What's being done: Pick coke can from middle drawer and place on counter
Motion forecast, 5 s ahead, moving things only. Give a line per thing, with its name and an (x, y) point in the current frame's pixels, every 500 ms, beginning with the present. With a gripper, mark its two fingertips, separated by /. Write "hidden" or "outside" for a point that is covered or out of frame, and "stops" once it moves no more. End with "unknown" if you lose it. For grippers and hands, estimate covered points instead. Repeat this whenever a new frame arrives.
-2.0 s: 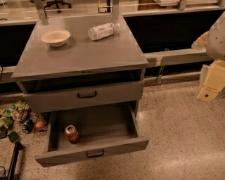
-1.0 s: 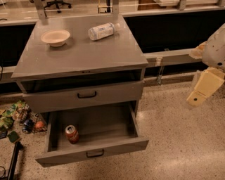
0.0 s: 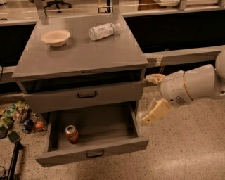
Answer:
robot gripper with yellow fingers: (142, 123)/(146, 77) (133, 128)/(143, 84) (122, 136)/(135, 96) (113, 139)/(125, 102) (108, 142)/(121, 107) (104, 145)/(117, 111) (94, 148)/(110, 119) (85, 145)/(101, 119) (79, 143)/(96, 117) (75, 142)/(92, 116) (69, 141)/(86, 114)

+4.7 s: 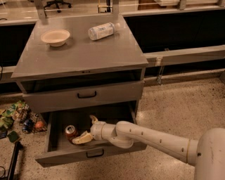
red coke can: (72, 135) (72, 135) (72, 135) (72, 135) (72, 135) (73, 134) (75, 130) (78, 125) (80, 124) (82, 124) (84, 121)
robot gripper with yellow fingers: (73, 142)/(90, 116) (67, 140)/(84, 113) (65, 141)/(80, 113) (64, 142)/(78, 115) (64, 137)/(72, 122) (65, 136)/(72, 123) (68, 131)/(74, 120) (71, 126)/(77, 115) (74, 125)/(81, 113) (77, 124)/(83, 112) (79, 121)/(85, 109)

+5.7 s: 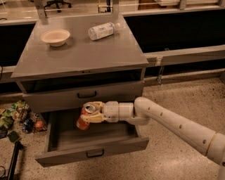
red coke can: (86, 117) (90, 107) (92, 100) (92, 91) (90, 77) (89, 59) (85, 44) (84, 39) (82, 37) (82, 42) (81, 44)
robot gripper with yellow fingers: (81, 117)/(87, 104) (85, 108)/(90, 94) (86, 101)/(91, 86) (85, 92)/(90, 77) (83, 77)/(88, 62) (81, 59)/(86, 43) (76, 43)/(82, 28) (74, 37)/(80, 24) (73, 36)/(79, 24) (73, 40)/(79, 28) (75, 46)/(81, 27)

